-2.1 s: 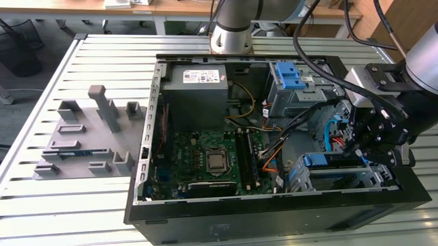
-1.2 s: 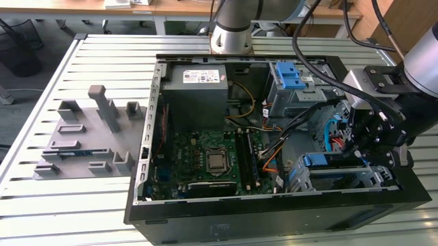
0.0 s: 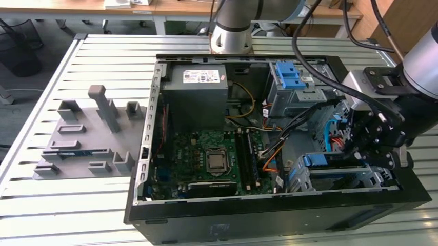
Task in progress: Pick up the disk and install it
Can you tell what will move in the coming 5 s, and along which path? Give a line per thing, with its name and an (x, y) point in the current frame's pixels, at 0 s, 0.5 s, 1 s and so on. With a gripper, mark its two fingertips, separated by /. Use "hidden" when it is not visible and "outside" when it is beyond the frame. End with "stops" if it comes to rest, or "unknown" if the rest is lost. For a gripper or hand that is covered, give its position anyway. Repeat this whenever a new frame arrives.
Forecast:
gripper: (345, 150)/(348, 158) (347, 148)/(350, 155) (349, 148)/(351, 153) (350, 150)/(350, 151) (350, 150)/(350, 151) (350, 150)/(350, 151) (350, 150)/(350, 151) (346, 150)/(346, 151) (341, 151)/(341, 151) (340, 151)/(340, 151) (343, 147)/(343, 148)

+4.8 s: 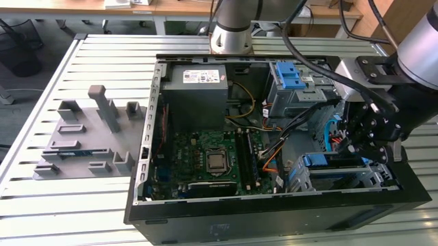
gripper: (341, 150)/(341, 150) (346, 144)/(346, 145) (342, 143)/(342, 144) (342, 140)/(343, 140) (345, 134)/(345, 134) (344, 125)/(344, 125) (341, 118)/(341, 118) (340, 116)/(340, 117) (339, 117)/(340, 118) (338, 116)/(340, 120) (337, 115)/(340, 122)

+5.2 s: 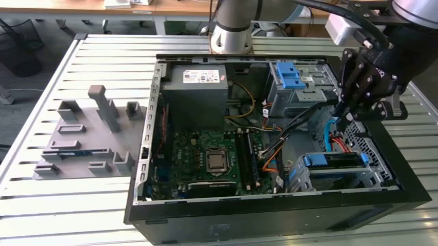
gripper: (336, 115)/(340, 123) (337, 116)/(340, 124) (335, 118)/(339, 126) (334, 121)/(337, 128) (334, 122)/(337, 129) (333, 124)/(336, 131) (333, 127)/(334, 129) (333, 127)/(333, 128) (335, 126)/(335, 126) (338, 122)/(339, 123) (339, 121)/(340, 122)

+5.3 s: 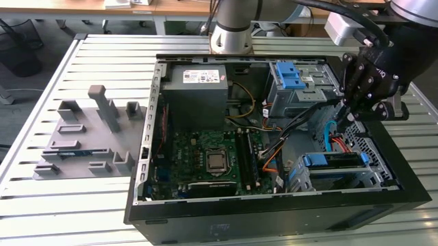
gripper: (340, 121)/(340, 123) (340, 122)/(342, 127) (338, 121)/(342, 129) (337, 119)/(341, 128) (335, 121)/(339, 129) (334, 123)/(337, 131) (332, 120)/(333, 123) (332, 122)/(333, 125) (331, 129)/(333, 132) (331, 133)/(332, 136) (332, 140)/(333, 143)

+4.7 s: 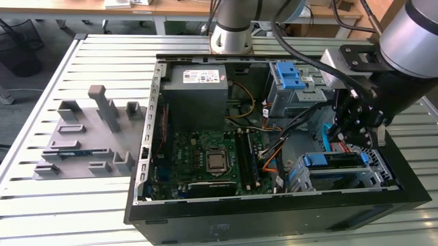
gripper: (331, 135)/(332, 138) (332, 142)/(333, 145) (333, 146)/(334, 149) (333, 147)/(334, 151) (334, 149)/(335, 152) (334, 150)/(335, 153) (335, 151)/(336, 154) stops

